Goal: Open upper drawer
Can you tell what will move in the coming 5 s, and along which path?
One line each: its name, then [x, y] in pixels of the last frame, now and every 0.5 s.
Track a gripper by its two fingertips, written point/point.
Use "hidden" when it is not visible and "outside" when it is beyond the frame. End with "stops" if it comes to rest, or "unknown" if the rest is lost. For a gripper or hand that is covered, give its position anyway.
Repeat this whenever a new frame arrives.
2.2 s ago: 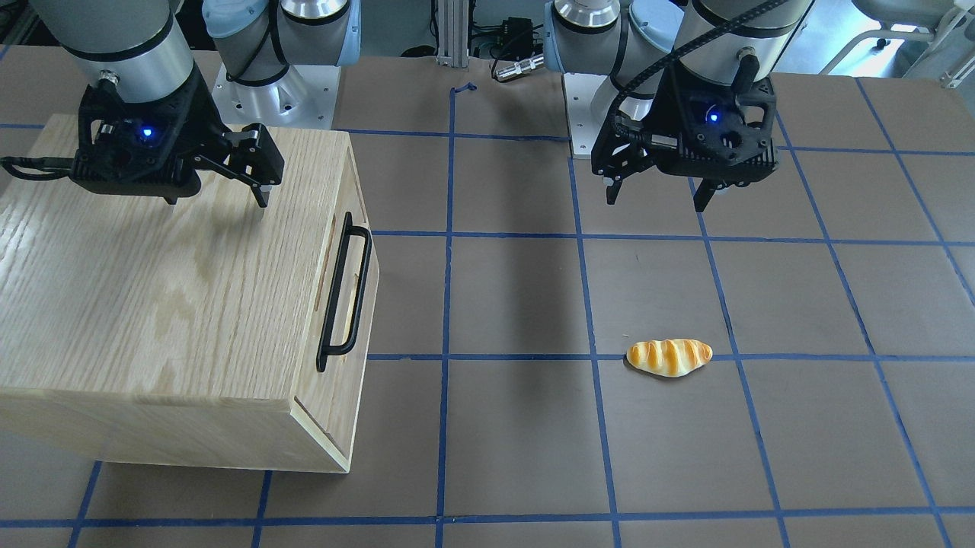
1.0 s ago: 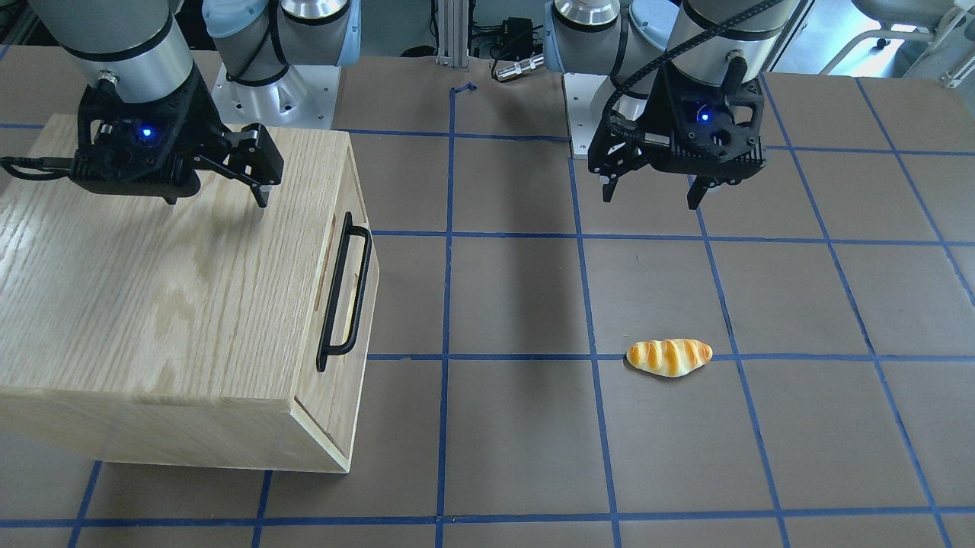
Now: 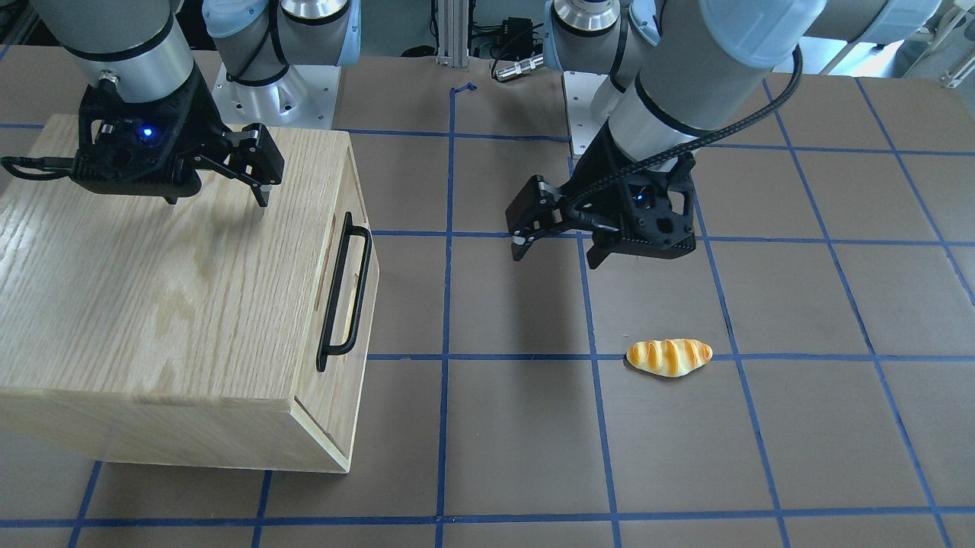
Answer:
wooden upper drawer with black handle: [232, 297] [232, 297] [232, 297] [232, 297] [232, 297] [232, 297] [232, 297] [241, 297] [254, 297] [279, 297] [312, 298]
robot's left gripper: [592, 260]/[522, 253] [479, 289]/[409, 279] [438, 301]/[369, 287] [425, 297]/[356, 281] [422, 298]/[354, 281] [422, 304]/[354, 288] [421, 312]/[354, 296] [426, 318]/[360, 301] [446, 327]/[379, 312] [465, 331]/[399, 318] [504, 339]/[440, 329]

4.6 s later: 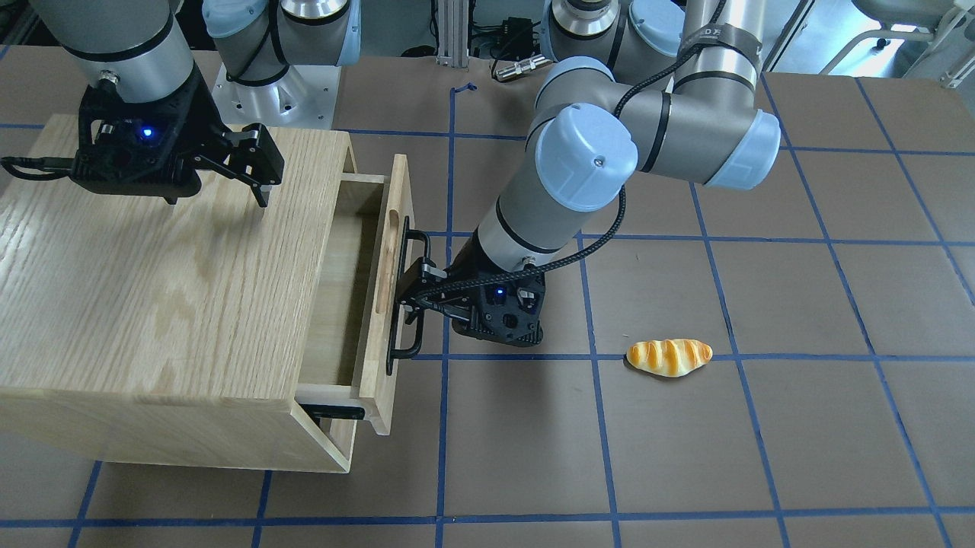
wooden upper drawer with black handle: [286, 297] [322, 298] [346, 298] [366, 298] [386, 298] stops
robot's left gripper: [475, 333]/[410, 320] [510, 340]/[446, 330] [539, 341]/[476, 331] [561, 340]/[498, 331] [578, 337]/[516, 329] [587, 305]/[523, 297] [644, 252]/[574, 245] [705, 213]/[627, 210] [713, 208]/[635, 205] [721, 210]/[643, 208] [729, 212]/[651, 211]

